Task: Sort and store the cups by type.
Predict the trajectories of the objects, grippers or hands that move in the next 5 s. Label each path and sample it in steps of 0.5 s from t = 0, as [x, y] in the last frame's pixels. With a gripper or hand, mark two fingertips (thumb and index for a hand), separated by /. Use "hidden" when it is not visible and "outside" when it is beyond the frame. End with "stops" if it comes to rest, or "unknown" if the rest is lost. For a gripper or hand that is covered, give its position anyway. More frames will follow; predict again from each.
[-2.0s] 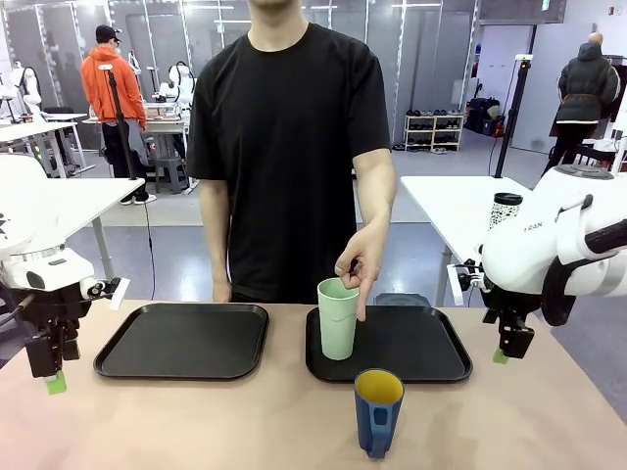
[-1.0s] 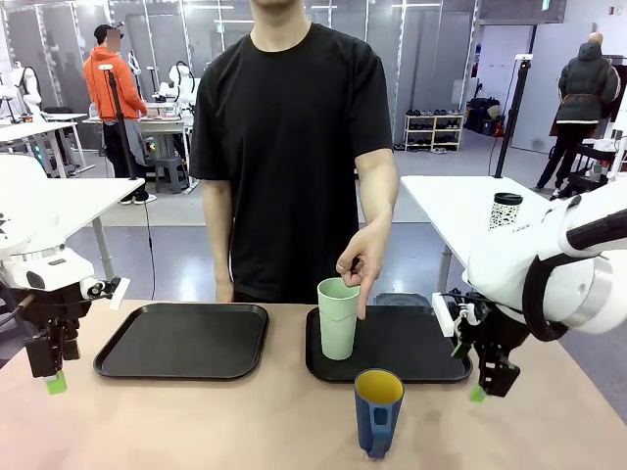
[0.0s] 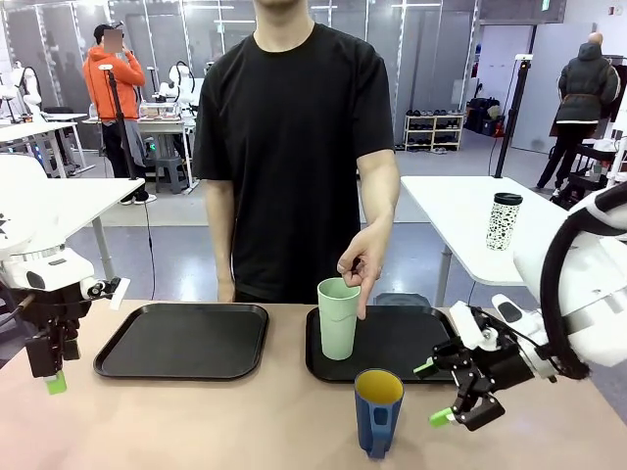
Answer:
robot's right gripper: [417, 378]/[430, 421] [426, 376]/[441, 418] [425, 363]/[438, 403] [421, 364]/[435, 405] [396, 374]/[414, 414] [386, 381]/[407, 422] [377, 390]/[398, 430] [368, 397]/[389, 437] [360, 400]/[381, 440] [355, 401]/[375, 440] [350, 405]/[366, 438]

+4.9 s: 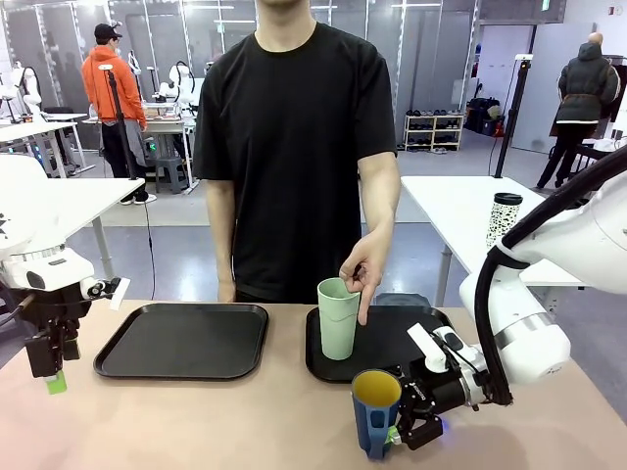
blue mug with yellow interior: [376, 412] [372, 407] [366, 381] [346, 349] [343, 346] [332, 345] [293, 339] [239, 330] [193, 324] [181, 330] [180, 327]
hand on the right: [343, 276]/[362, 324] [347, 278]/[365, 324] [376, 286]/[384, 292] [367, 301]/[376, 309] [365, 303]/[374, 313] [363, 304]/[371, 314] [362, 304]/[370, 315] [362, 305]/[370, 316] [362, 306]/[370, 316] outside outside
robot's right gripper: [351, 403]/[369, 438] [349, 402]/[362, 431] [343, 376]/[353, 404] [321, 341]/[328, 369] [318, 338]/[324, 365] [317, 339]/[323, 366] [265, 320]/[264, 346] [216, 310]/[207, 333] [182, 319]/[168, 341] [169, 332]/[152, 353] [182, 312]/[164, 329]

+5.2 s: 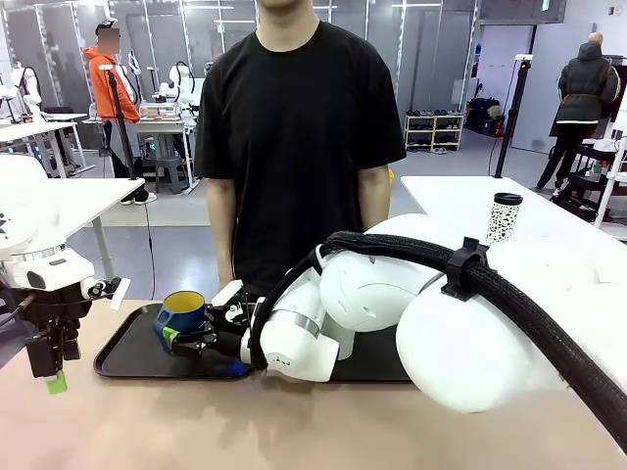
blue mug with yellow interior: [182, 323] [183, 325] [187, 321] [187, 328] [189, 327] stops
robot's right gripper: [181, 315]/[162, 331] [185, 316]/[166, 332] [190, 313]/[170, 328] [191, 321]/[171, 335] [200, 318]/[173, 337] [201, 317]/[175, 336] [204, 317]/[177, 335] [209, 319]/[182, 337] [214, 323]/[187, 342] [225, 327]/[198, 346] [234, 339]/[207, 360]

